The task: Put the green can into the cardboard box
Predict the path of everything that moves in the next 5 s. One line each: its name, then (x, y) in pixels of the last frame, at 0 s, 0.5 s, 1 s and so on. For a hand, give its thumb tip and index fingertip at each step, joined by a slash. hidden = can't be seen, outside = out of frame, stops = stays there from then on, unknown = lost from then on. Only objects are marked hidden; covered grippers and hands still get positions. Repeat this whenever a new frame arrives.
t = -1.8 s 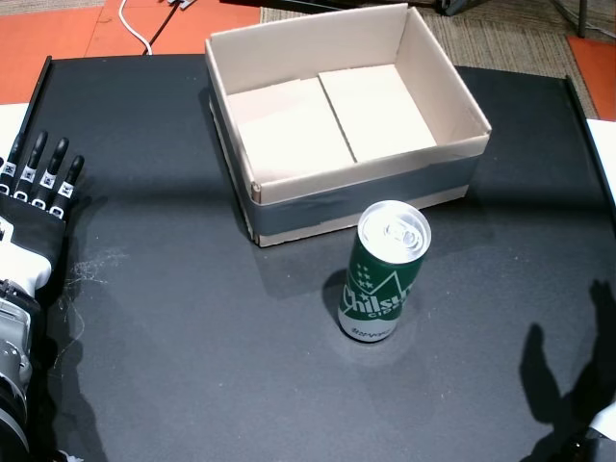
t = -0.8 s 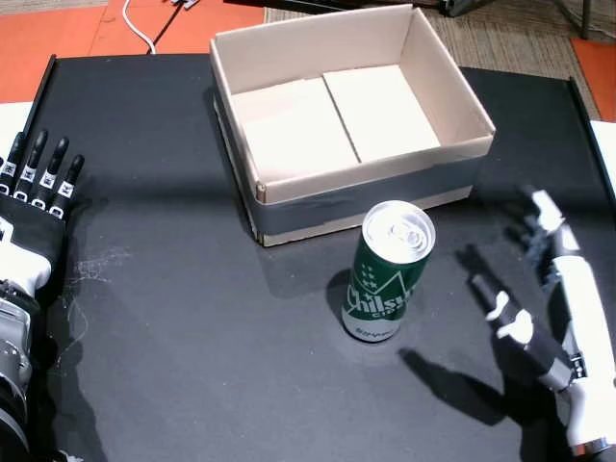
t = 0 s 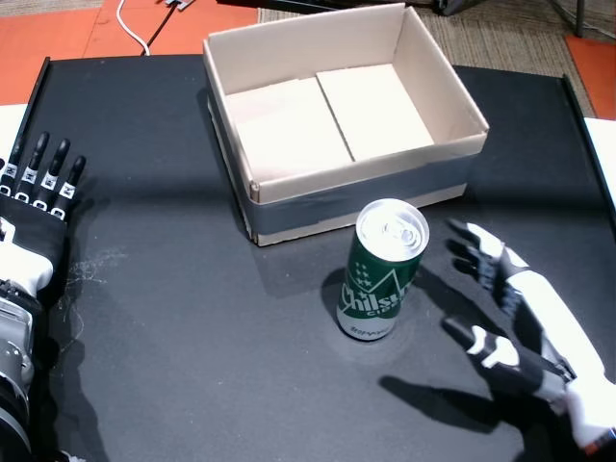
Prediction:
green soda can: (382, 272) (382, 272) (382, 272) (352, 285) (348, 288) (349, 289) (353, 199) (413, 35) hidden hidden hidden
left robot hand: (2, 164)/(22, 137) (5, 166)/(24, 142) (6, 166)/(23, 145) (5, 167)/(25, 141) (3, 169)/(23, 140) (2, 169)/(22, 139) (3, 166)/(22, 142) (6, 167)/(25, 147) (9, 167)/(32, 136) (14, 167)/(38, 134) (20, 168)/(44, 135)
right robot hand: (446, 322)/(449, 222) (391, 299)/(404, 204) (380, 302)/(397, 214) (321, 325)/(320, 231) (292, 303)/(313, 236) (279, 284)/(318, 236) (278, 215)/(322, 141) (326, 38)/(373, 19) outside outside outside

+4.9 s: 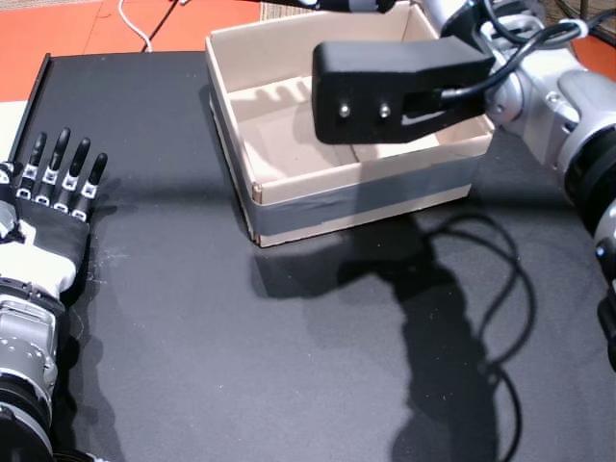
left robot hand: (19, 167)/(42, 135) (25, 168)/(49, 134) (31, 169)/(56, 133) (34, 169)/(59, 132) (35, 168)/(60, 132) (34, 169)/(59, 132) (34, 169)/(59, 133) (33, 169)/(58, 133) (29, 170)/(53, 135) (22, 170)/(47, 135) (15, 168)/(40, 132)
right robot hand: outside outside outside outside outside outside (267, 53)/(289, 5) (268, 48)/(288, 4) (264, 20)/(284, 0) outside outside

